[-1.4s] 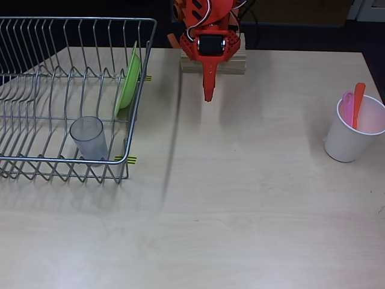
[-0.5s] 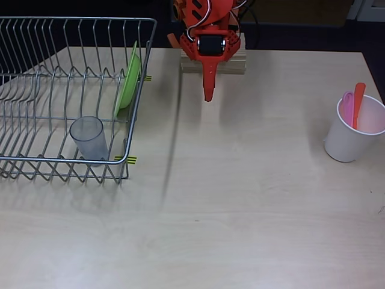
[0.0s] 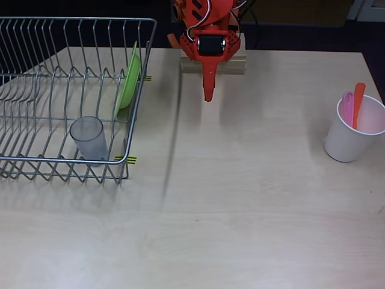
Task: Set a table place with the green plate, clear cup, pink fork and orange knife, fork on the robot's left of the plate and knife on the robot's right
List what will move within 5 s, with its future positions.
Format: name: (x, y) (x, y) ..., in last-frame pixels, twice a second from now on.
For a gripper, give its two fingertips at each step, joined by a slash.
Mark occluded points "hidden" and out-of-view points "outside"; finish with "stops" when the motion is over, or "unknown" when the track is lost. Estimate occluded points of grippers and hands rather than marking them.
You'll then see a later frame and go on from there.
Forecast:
gripper: (209, 100)/(209, 100) (171, 93)/(156, 98) (150, 80)/(142, 80) (192, 100)/(192, 100) (217, 94)/(217, 94) (178, 54)/(178, 54) (141, 45)/(140, 45) (147, 56)/(127, 48) (148, 62)/(131, 55) (137, 58)/(123, 52) (129, 70)/(120, 66)

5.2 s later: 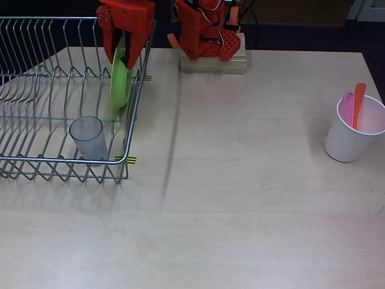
green plate: (120, 79) (120, 62) (116, 48) (107, 41) (99, 33) (185, 86) (224, 139) (234, 153) (240, 162) stops
gripper: (127, 70)/(124, 69) (125, 51)/(125, 50) (116, 32)/(115, 32) (100, 8)/(100, 8) (117, 11)/(117, 11) (201, 59)/(201, 59) (252, 129)/(252, 129) (278, 158)/(274, 158) (290, 162)/(261, 166) (302, 174)/(273, 181) (248, 135)/(223, 150)

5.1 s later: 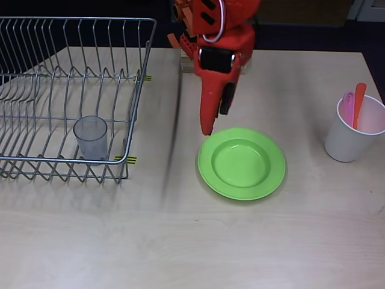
clear cup: (92, 140) (92, 140) (92, 140) (92, 140) (92, 140) (93, 138) (88, 126) (88, 103) (147, 151) (215, 202) (238, 215)
gripper: (226, 117)/(211, 136) (174, 96)/(177, 112) (111, 77)/(104, 90) (89, 99)/(64, 134) (96, 109)/(73, 147) (99, 119)/(82, 148) (94, 119)/(83, 139) (84, 81)/(77, 99) (145, 133)/(147, 154) (217, 185)/(212, 209) (249, 199)/(242, 223)

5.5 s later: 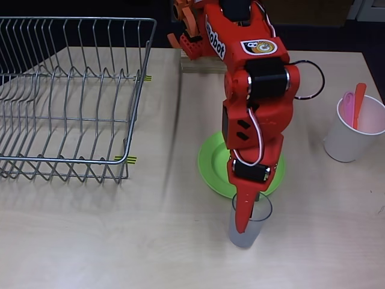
pink fork: (347, 121) (347, 121) (347, 121) (347, 121) (347, 121) (347, 121) (348, 121) (349, 121) (350, 121) (354, 118) (360, 113)
orange knife: (356, 117) (356, 117) (356, 117) (356, 117) (356, 117) (356, 117) (356, 118) (356, 118) (357, 118) (359, 120) (363, 122)
gripper: (253, 202)/(245, 225) (258, 198)/(246, 229) (259, 195)/(245, 230) (260, 189)/(242, 238) (266, 135)/(247, 187) (306, 90)/(311, 122) (340, 85)/(353, 113) (345, 88)/(358, 114) (344, 94)/(349, 104) (345, 93)/(345, 94) (354, 87)/(354, 87)

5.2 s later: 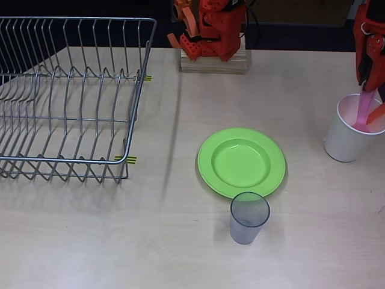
pink fork: (363, 111) (381, 87) (360, 99) (325, 145) (315, 173) (316, 178) (311, 177) stops
gripper: (363, 85)/(363, 85) (379, 55)/(379, 55) (353, 66)/(353, 66) (318, 121)/(318, 121) (311, 147)/(311, 147) (314, 142)/(314, 142) (302, 141)/(302, 141) (295, 143)/(295, 147) (301, 145)/(301, 150) (313, 117)/(313, 117) (365, 93)/(365, 93)

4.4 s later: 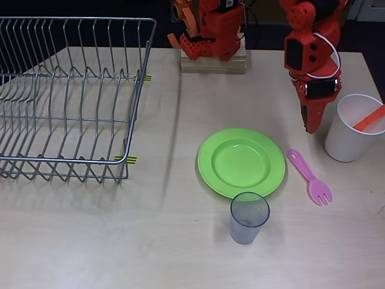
gripper: (310, 127)/(310, 127) (355, 96)/(355, 96) outside outside outside outside outside outside/(383, 122) outside outside outside

